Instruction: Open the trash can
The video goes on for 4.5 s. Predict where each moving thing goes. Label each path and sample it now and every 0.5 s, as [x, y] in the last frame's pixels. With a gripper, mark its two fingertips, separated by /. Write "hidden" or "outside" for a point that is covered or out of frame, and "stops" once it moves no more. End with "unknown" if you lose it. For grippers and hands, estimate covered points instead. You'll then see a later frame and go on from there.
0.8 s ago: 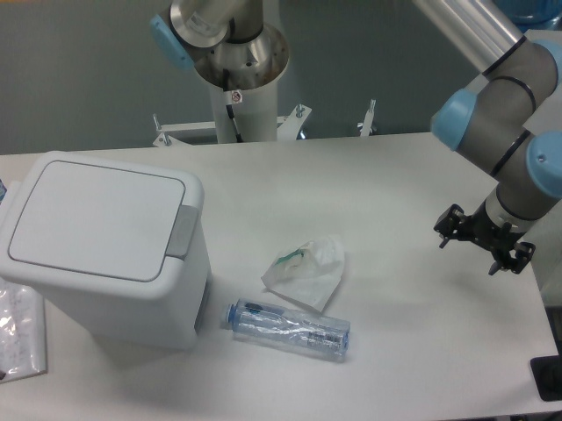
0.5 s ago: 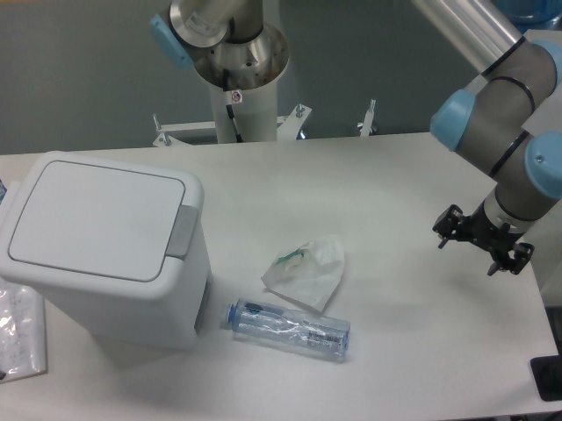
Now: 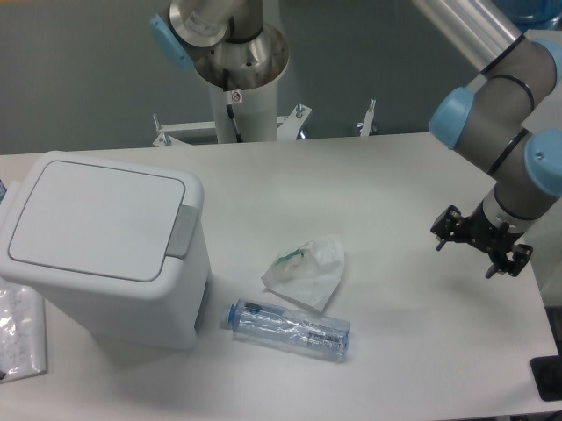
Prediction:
white trash can lid: [97, 220] [97, 220] [97, 220] [97, 220] [97, 220] [97, 220] [45, 185] [20, 173] stops
gripper: [489, 274]/[442, 248] [466, 279]/[416, 257] [412, 282]/[357, 262] [322, 283]/[264, 256] [285, 261]/[227, 230] [251, 275]/[194, 242] [246, 275]/[191, 242] [247, 274]/[191, 241] [307, 286]/[245, 257] [439, 296]/[381, 276]

